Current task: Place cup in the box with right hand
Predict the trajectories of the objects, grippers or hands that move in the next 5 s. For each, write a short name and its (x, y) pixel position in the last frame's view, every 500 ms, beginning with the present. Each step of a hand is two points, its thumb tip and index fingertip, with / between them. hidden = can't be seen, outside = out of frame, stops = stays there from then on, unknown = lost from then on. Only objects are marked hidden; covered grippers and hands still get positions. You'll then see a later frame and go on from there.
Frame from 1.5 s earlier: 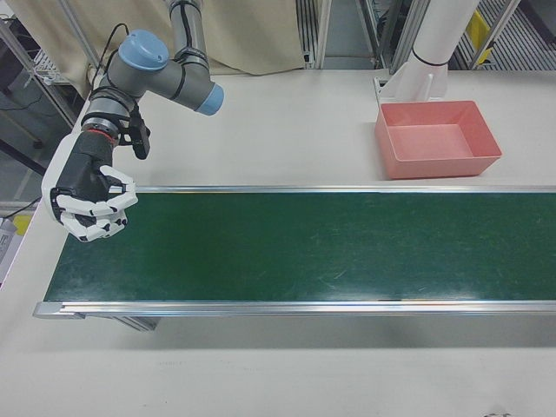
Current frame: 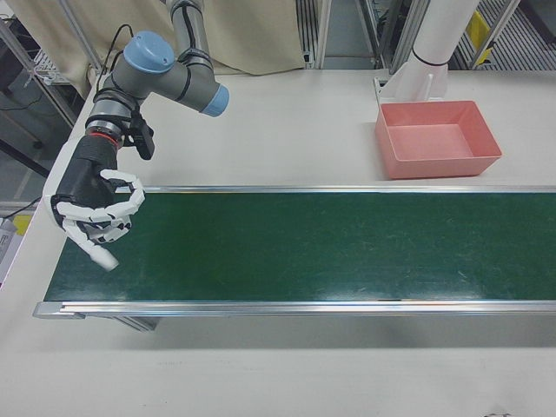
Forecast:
five-fingered robot hand: (139, 196)/(142, 193) (154, 189)/(143, 200) (169, 182)/(144, 208) (185, 180)/(150, 223) (200, 183)/(165, 250) (216, 187)/(179, 277) (232, 193)/(197, 291) (248, 200)/(216, 297) (248, 198)/(215, 291) (247, 195)/(213, 284) (246, 192)/(212, 278)

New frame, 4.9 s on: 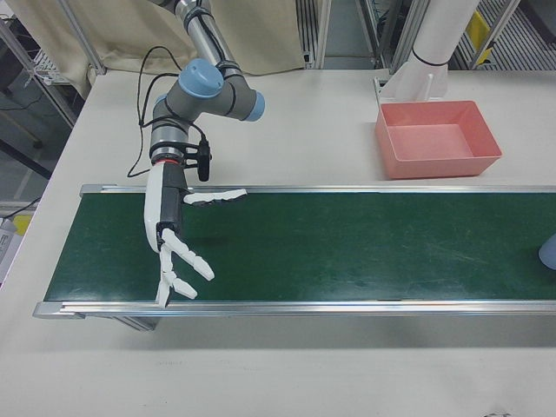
blue plastic cup: (554, 249) (533, 247) (511, 245) (488, 243) (461, 243) (435, 243) (404, 242) (369, 242) (333, 242) (295, 242) (265, 242)
five-fingered robot hand: (246, 192)/(212, 278) (248, 194)/(215, 278) (250, 197)/(218, 277) (252, 199)/(221, 277) (257, 197)/(228, 278) (261, 196)/(235, 279) (263, 194)/(239, 279) (263, 191)/(240, 280) (263, 189)/(241, 281) (264, 191)/(244, 281) (266, 195)/(245, 282)

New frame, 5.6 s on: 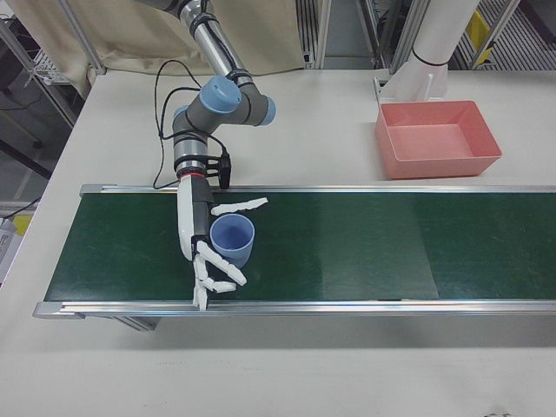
blue plastic cup: (232, 241) (240, 233) (272, 213) (349, 171) (415, 133) (447, 109) (451, 104) (436, 110) (424, 115) (412, 121) (402, 126)
five-fingered robot hand: (267, 201)/(244, 283) (265, 208)/(256, 263) (285, 197)/(293, 233) (347, 154)/(378, 187) (401, 116)/(447, 146) (434, 95)/(472, 117) (448, 89)/(480, 115) (450, 91)/(477, 131) (445, 90)/(474, 142) (437, 86)/(472, 150) (401, 92)/(426, 167)

